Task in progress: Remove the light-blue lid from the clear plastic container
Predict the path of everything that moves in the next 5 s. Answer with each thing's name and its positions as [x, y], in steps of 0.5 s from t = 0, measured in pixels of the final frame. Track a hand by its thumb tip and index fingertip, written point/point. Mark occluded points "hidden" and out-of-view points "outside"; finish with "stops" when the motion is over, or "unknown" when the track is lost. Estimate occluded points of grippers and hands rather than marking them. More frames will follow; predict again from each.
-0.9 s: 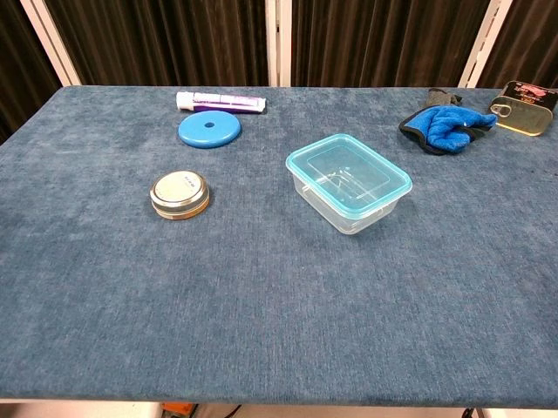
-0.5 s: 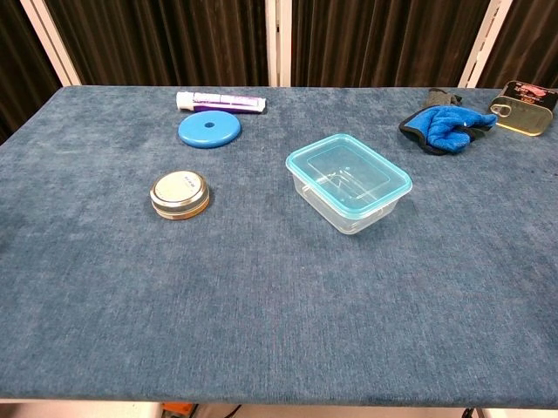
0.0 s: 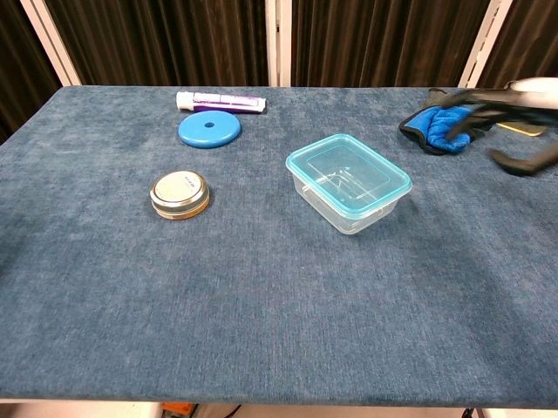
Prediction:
light-blue lid: [349, 175] [357, 163] [341, 169] [333, 190] [337, 197] [337, 197] [337, 197] [337, 197] [340, 193] stops
clear plastic container: [348, 185] [355, 178] [340, 184] [332, 201] [337, 206] [337, 206] [337, 206] [337, 206] [339, 204] stops
left robot hand: outside outside outside outside outside [194, 229]/[282, 134] [256, 237]/[329, 155] [286, 230]/[342, 157] [295, 224]/[334, 160] stops
right robot hand: [490, 152]/[446, 139] [412, 148]/[382, 144] [356, 157]/[330, 154] [341, 163]/[310, 152] [431, 123]/[391, 59] outside outside outside [551, 156]/[515, 45] [473, 209]/[438, 90] [410, 233]/[383, 109]

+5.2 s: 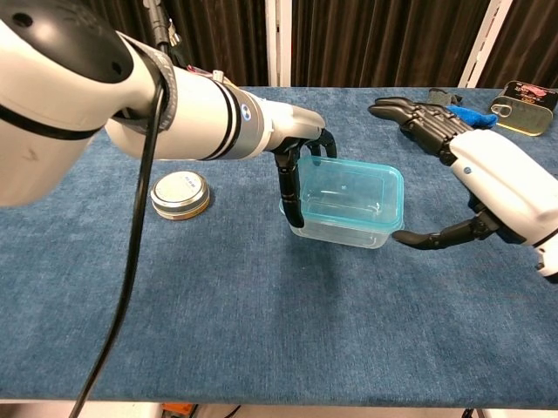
light-blue lid: [344, 193] [343, 193] [343, 191] [345, 186] [349, 185] [355, 178] [362, 166] [392, 141] [442, 138] [463, 177] [457, 200]
left robot hand: [300, 226]/[333, 160] [301, 227]/[333, 160] [300, 226]/[331, 160] [302, 226]/[330, 159] [306, 225]/[333, 157] [308, 225]/[337, 154] [308, 223]/[343, 145] [285, 198]/[322, 119] [214, 158]/[247, 73] [110, 123]/[138, 21] outside
right robot hand: [392, 234]/[369, 109] [384, 238]/[361, 115] [380, 230]/[360, 106] [382, 219]/[366, 97] [386, 217]/[371, 138] [387, 203]/[387, 165] [395, 188]/[414, 173] [422, 161]/[452, 156] [478, 161]/[490, 125] [503, 200]/[474, 91] outside

